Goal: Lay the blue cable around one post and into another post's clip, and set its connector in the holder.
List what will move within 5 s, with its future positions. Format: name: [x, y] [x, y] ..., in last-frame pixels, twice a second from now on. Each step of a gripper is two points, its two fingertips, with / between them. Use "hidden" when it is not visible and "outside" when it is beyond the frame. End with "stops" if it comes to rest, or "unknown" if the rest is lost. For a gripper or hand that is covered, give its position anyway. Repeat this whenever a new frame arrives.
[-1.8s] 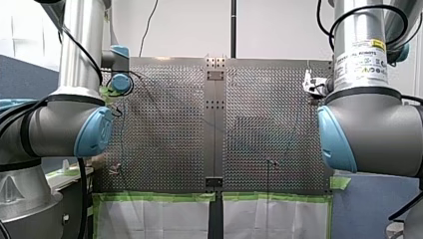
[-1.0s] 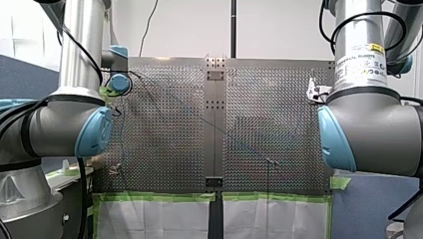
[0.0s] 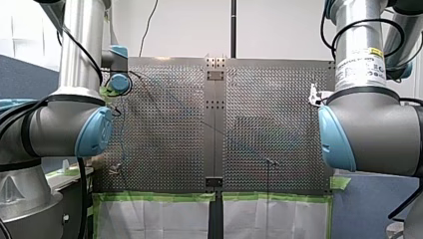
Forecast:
left gripper: [128, 81]/[126, 91] [128, 81]/[126, 91] [128, 81]/[126, 91] [128, 81]/[126, 91] [128, 81]/[125, 91] [128, 81]/[125, 91] [128, 81]/[125, 91] [128, 79]/[125, 90] [128, 75]/[125, 88] [128, 72]/[126, 85] [131, 71]/[129, 83]

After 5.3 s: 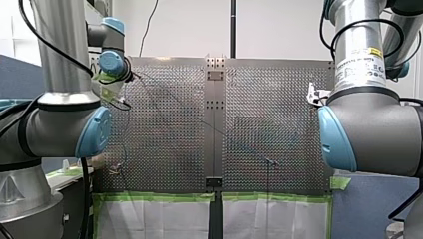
left gripper: [132, 70]/[130, 82] [141, 81]/[139, 94] [148, 93]/[147, 106] [157, 101]/[156, 114] [169, 111]/[167, 125] [181, 120]/[181, 135] [193, 122]/[193, 137] [200, 123]/[201, 139] [198, 122]/[199, 138] [194, 122]/[194, 138] [193, 122]/[193, 138]

